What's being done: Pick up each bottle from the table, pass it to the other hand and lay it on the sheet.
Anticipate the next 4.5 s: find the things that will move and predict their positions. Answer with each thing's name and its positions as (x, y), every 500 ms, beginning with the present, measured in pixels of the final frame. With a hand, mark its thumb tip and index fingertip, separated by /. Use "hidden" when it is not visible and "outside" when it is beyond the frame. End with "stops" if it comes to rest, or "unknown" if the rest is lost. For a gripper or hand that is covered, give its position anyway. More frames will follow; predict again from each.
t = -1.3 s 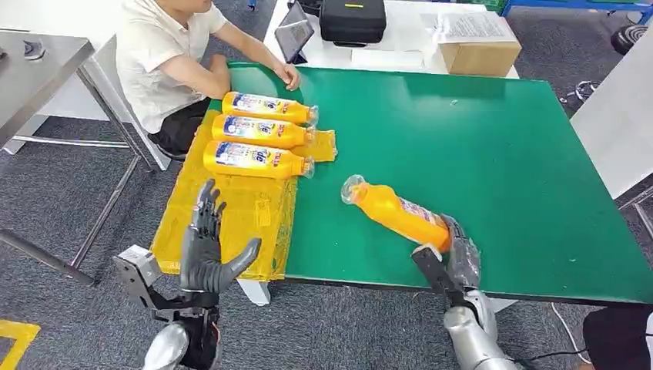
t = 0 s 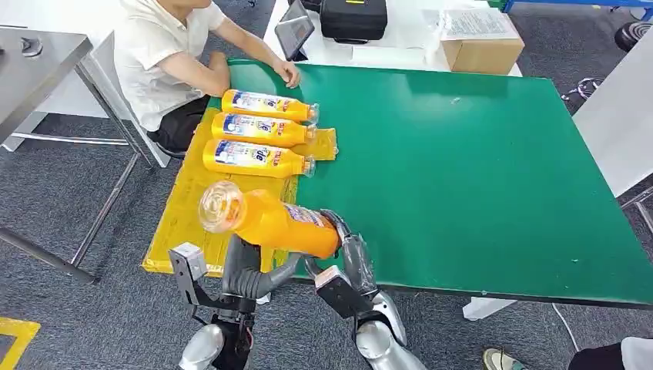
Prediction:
orange bottle with clear cap: (273, 223) (265, 225) (267, 227) (264, 223) (256, 217) (253, 217) (255, 222) stops
left robot hand: (299, 253)/(250, 195) (290, 241)/(258, 188) (292, 246)/(264, 190) (290, 238)/(253, 195) (281, 227)/(239, 195) (270, 228)/(244, 198) (262, 237)/(260, 203) (256, 246)/(274, 206) (260, 248)/(280, 198) (273, 258)/(291, 201)
right robot hand: (307, 260)/(322, 212) (300, 263)/(314, 220) (301, 263)/(311, 219) (294, 263)/(306, 219) (289, 283)/(308, 222) (312, 285)/(343, 219) (354, 267)/(395, 211) (385, 253)/(433, 205) (369, 255)/(416, 205) (360, 258)/(404, 207)

